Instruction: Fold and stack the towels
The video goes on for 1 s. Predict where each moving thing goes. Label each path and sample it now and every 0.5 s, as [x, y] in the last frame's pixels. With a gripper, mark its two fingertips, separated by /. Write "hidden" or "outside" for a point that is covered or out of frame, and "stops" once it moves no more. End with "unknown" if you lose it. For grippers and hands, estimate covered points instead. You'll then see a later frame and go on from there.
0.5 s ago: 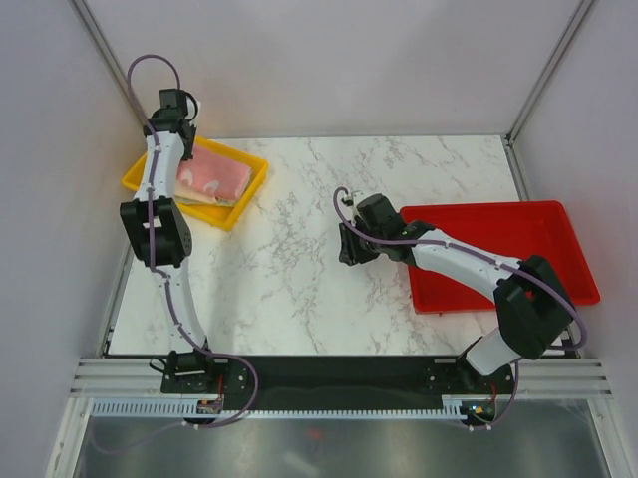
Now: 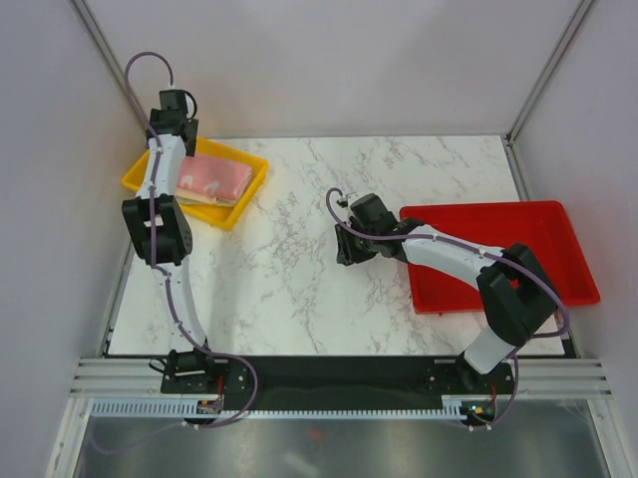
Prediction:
robot's left gripper: [158, 147]/[182, 151] [205, 160]/[228, 158] [281, 182]/[307, 195]
robot's right gripper: [338, 260]/[348, 257] [332, 253]/[358, 244] [361, 223]/[390, 216]

